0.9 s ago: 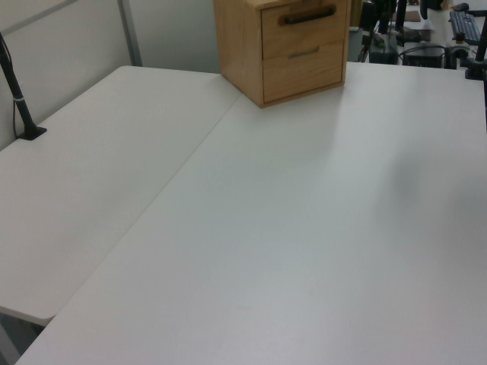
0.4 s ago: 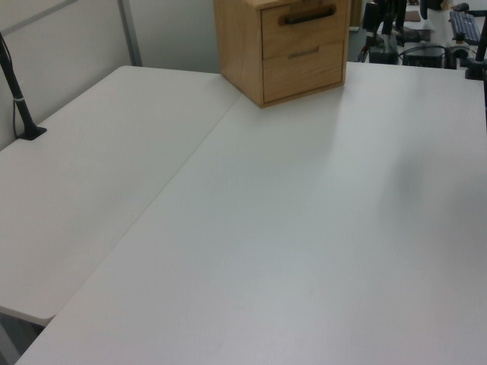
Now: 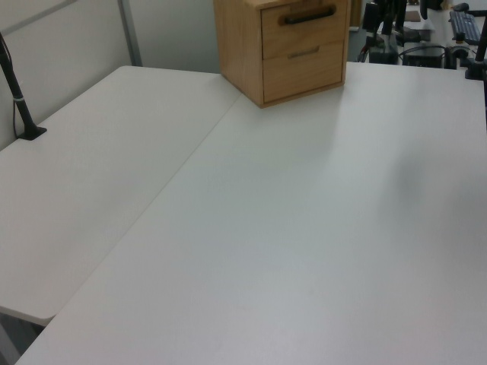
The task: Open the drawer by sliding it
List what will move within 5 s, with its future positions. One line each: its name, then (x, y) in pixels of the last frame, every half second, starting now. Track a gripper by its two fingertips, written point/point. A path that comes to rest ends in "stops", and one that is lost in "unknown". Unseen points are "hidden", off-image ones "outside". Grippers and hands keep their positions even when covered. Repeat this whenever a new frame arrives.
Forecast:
wooden drawer with black handle: (296, 24) (296, 24) (296, 24) (296, 24) (296, 24) (296, 24) (297, 25) (306, 31) (314, 38) (318, 42) (318, 42)
gripper: (385, 34)/(370, 45) (384, 27)/(369, 40) (345, 26)/(346, 45) (322, 6)/(325, 30) outside/(311, 22) (304, 8)/(308, 23) (307, 17)/(308, 22) (319, 24)/(320, 29) (332, 36)/(333, 41) (332, 28)/(335, 41) (358, 37)/(349, 54)

